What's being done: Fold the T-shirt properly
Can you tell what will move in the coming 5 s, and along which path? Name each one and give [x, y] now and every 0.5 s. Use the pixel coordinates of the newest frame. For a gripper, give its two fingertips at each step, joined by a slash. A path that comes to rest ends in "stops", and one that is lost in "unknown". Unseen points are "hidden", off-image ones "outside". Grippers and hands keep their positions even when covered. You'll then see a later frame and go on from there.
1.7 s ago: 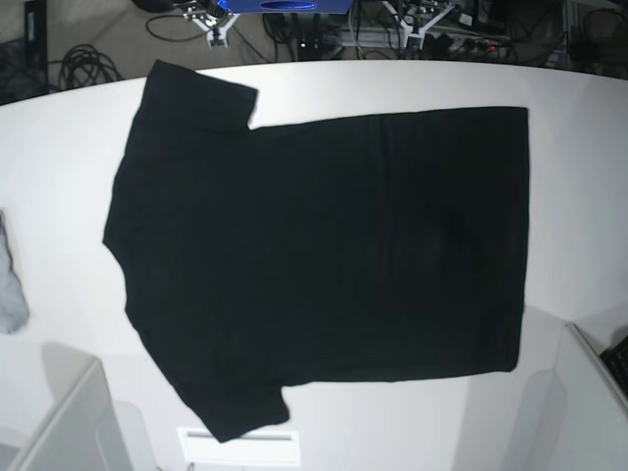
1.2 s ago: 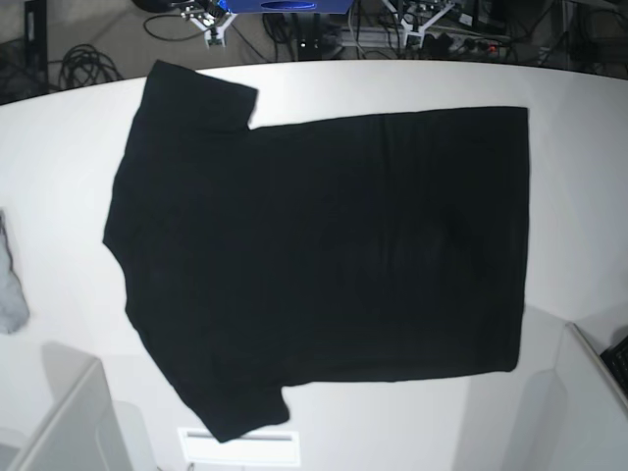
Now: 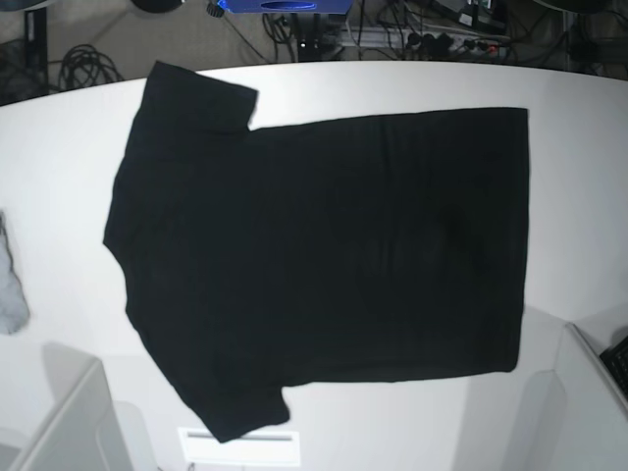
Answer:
robot's left gripper: outside [496, 50]/[495, 50] [516, 98]/[516, 98] [521, 124]/[515, 124] [555, 128]/[522, 135] [552, 132]/[520, 136] [552, 112]/[524, 120] [530, 128]/[504, 136] [515, 134]/[515, 134] [523, 127]/[522, 128] [526, 125]/[525, 125]
robot's right gripper: outside [135, 48]/[135, 48] [126, 139]/[126, 139] [134, 167]/[115, 153] [120, 147]/[107, 132] [156, 139]/[142, 127] [156, 125]/[155, 125] [156, 125]/[156, 125] [155, 125]/[155, 125] [157, 114]/[157, 113] [165, 103]/[165, 103]

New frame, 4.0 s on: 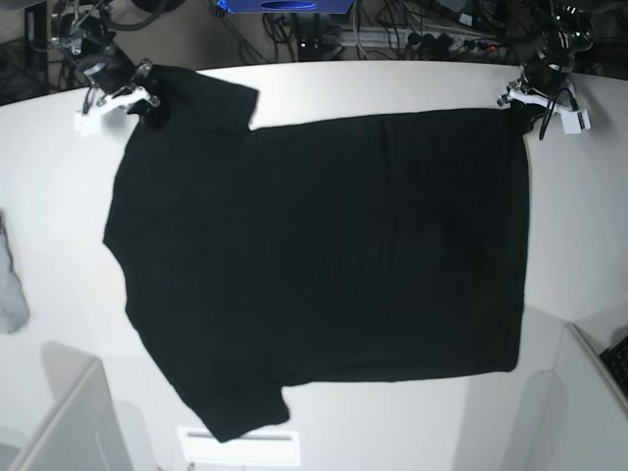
black T-shirt: [306, 247] [307, 242] [308, 237] [309, 232] [313, 240] [314, 256] [316, 266] [317, 270] [318, 273] [318, 276] [317, 279]
robot's left gripper: [515, 134]/[515, 134] [523, 127]/[522, 128] [526, 125]/[525, 125] [524, 153]/[523, 153] [521, 165]/[520, 165] [539, 163]/[538, 164] [542, 177]/[541, 178] [530, 197]/[530, 197] [540, 205]/[539, 205] [537, 216]/[536, 217] [535, 224]/[534, 224]
robot's right gripper: [155, 125]/[155, 125] [157, 114]/[157, 113] [165, 103]/[165, 103] [157, 139]/[156, 139] [157, 184]/[157, 184] [145, 208]/[145, 208] [156, 227]/[156, 226] [157, 250]/[156, 250] [182, 262]/[181, 261] [174, 275]/[174, 275] [177, 287]/[177, 287]

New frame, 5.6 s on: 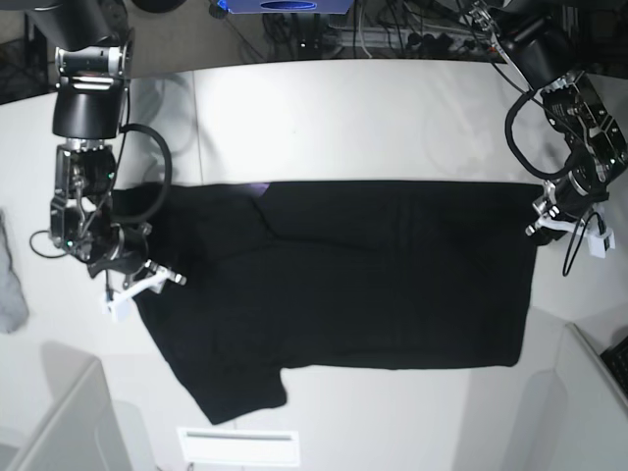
black T-shirt: [317, 280] [317, 280] [317, 280] [317, 280] [317, 280] [317, 273] [319, 244] [322, 217] [325, 198] stops
robot's left gripper: [544, 239]/[534, 245] [574, 249]/[548, 270] [592, 168]/[570, 193] [551, 183]/[531, 207] [540, 201]/[526, 219] [532, 194]/[531, 195] [537, 163]/[536, 164] [540, 134]/[539, 135] [543, 114]/[541, 115] [544, 111]/[542, 112] [551, 111]/[538, 117]
robot's right gripper: [183, 287]/[168, 277] [109, 272]/[98, 257] [120, 211]/[107, 186] [129, 211]/[119, 184] [133, 219]/[124, 193] [128, 197]/[128, 196] [121, 163]/[120, 162] [118, 136]/[118, 135] [128, 119]/[127, 118] [133, 108]/[132, 107] [118, 115]/[108, 97]

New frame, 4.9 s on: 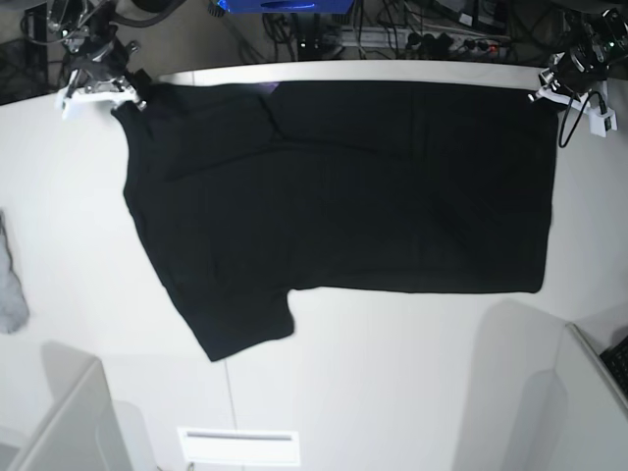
robot's left gripper: [545, 114]/[543, 114] [619, 156]/[590, 174] [604, 221]/[579, 234] [600, 216]/[586, 223] [596, 195]/[582, 202] [595, 212]/[582, 220] [602, 249]/[561, 270] [560, 291]/[518, 310] [550, 288]/[511, 305] [527, 281]/[526, 282] [536, 285]/[535, 285]
robot's right gripper: [133, 114]/[124, 100] [74, 182]/[62, 164] [95, 261]/[81, 246] [143, 327]/[122, 312] [179, 320]/[152, 310] [185, 314]/[174, 311] [181, 310]/[181, 310] [181, 310]/[181, 309] [181, 309]/[180, 308] [186, 308]/[185, 308] [171, 298]/[170, 298]

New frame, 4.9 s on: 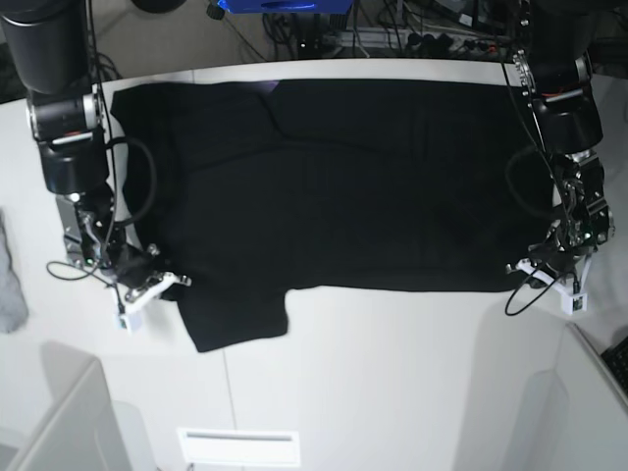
black T-shirt: [325, 192] [324, 189] [323, 186] [323, 180] [324, 170] [325, 161] [328, 154] [332, 148] [335, 142] stops
robot's left gripper: [532, 288]/[530, 288] [536, 292]/[535, 293] [540, 277]/[539, 277] [560, 258]/[559, 258] [558, 237]/[557, 237] [561, 225]/[560, 226] [562, 215]/[561, 215] [564, 209]/[563, 209] [561, 194]/[559, 194] [559, 180]/[558, 180] [612, 183]/[572, 186]
robot's right gripper: [177, 303]/[176, 303] [175, 309]/[174, 309] [165, 308]/[165, 307] [151, 301]/[150, 301] [150, 279]/[149, 279] [144, 257]/[143, 257] [139, 233]/[139, 233] [129, 204]/[129, 204] [147, 170]/[146, 169] [140, 161]/[140, 161] [140, 172]/[127, 169]

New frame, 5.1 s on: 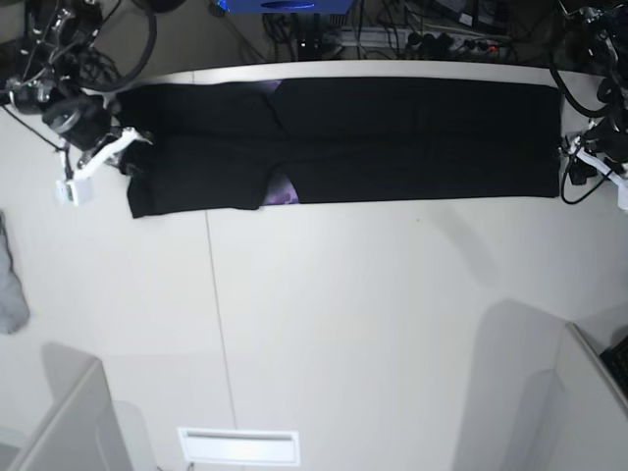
black T-shirt: [335, 142] [335, 142] [329, 194] [329, 194] [329, 195] [329, 195] [329, 195] [331, 194] [333, 194] [330, 194] [319, 194]
robot's left gripper: [600, 180]/[572, 184] [556, 144]/[556, 144] [538, 200]/[538, 200] [597, 226]/[597, 226] [595, 200]/[557, 216] [539, 211]/[505, 226] [522, 209]/[519, 210] [555, 216]/[552, 217] [517, 203]/[513, 203] [473, 210]/[469, 210] [424, 222]/[421, 222]
robot's right gripper: [144, 180]/[138, 179] [167, 165]/[167, 165] [156, 221]/[156, 221] [155, 235]/[155, 235] [175, 209]/[175, 209] [176, 201]/[176, 201] [174, 196]/[174, 196] [174, 196]/[174, 196] [173, 207]/[173, 207] stops

